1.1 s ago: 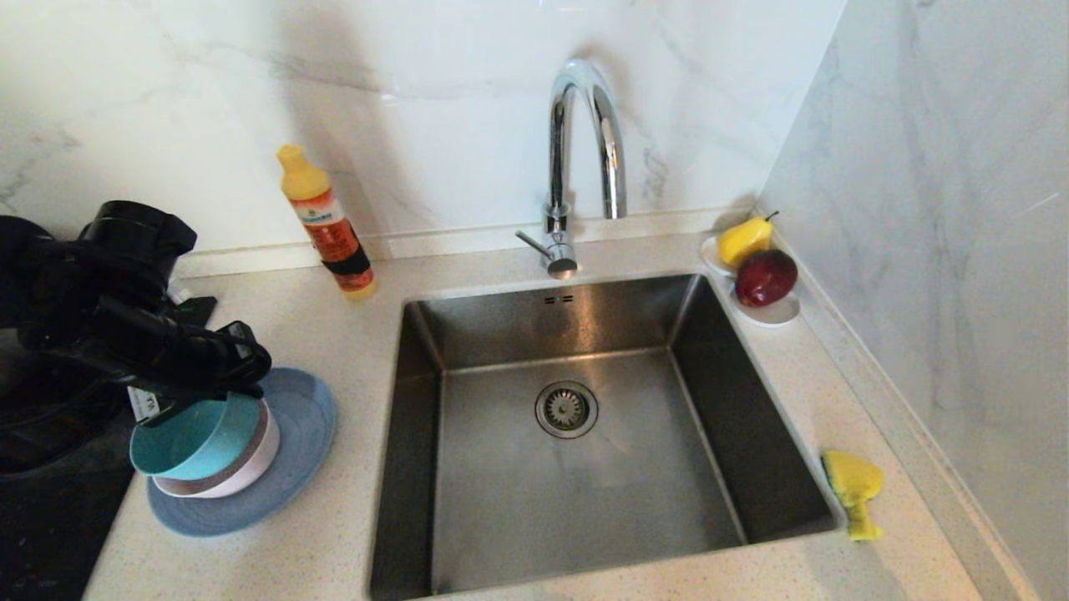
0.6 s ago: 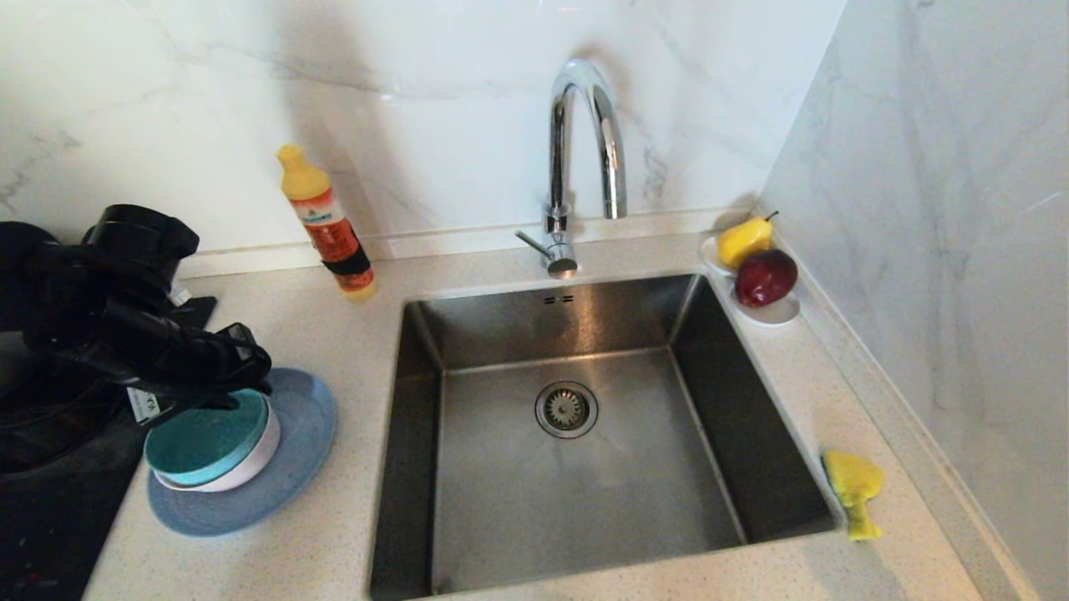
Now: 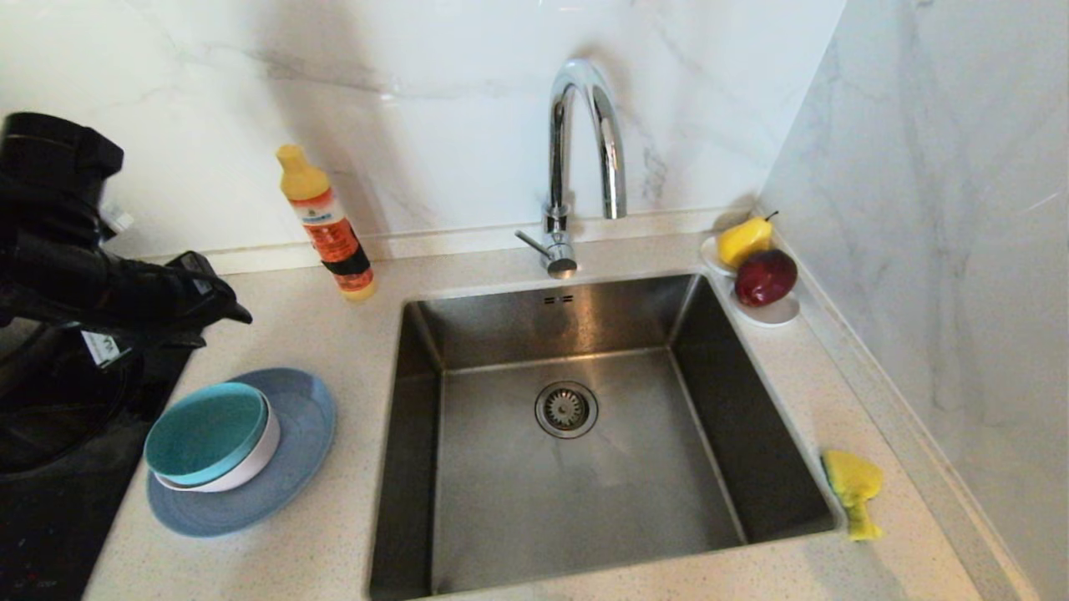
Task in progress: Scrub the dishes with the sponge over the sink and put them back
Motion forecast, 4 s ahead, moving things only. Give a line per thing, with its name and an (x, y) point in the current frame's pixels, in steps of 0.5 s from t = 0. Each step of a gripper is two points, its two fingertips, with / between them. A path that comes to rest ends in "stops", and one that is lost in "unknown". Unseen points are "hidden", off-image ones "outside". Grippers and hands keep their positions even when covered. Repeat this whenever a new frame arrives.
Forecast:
robot's left gripper: (201, 343)/(242, 318) (161, 194)/(162, 194) (97, 214)/(98, 214) outside (17, 588)/(19, 589) outside outside outside outside

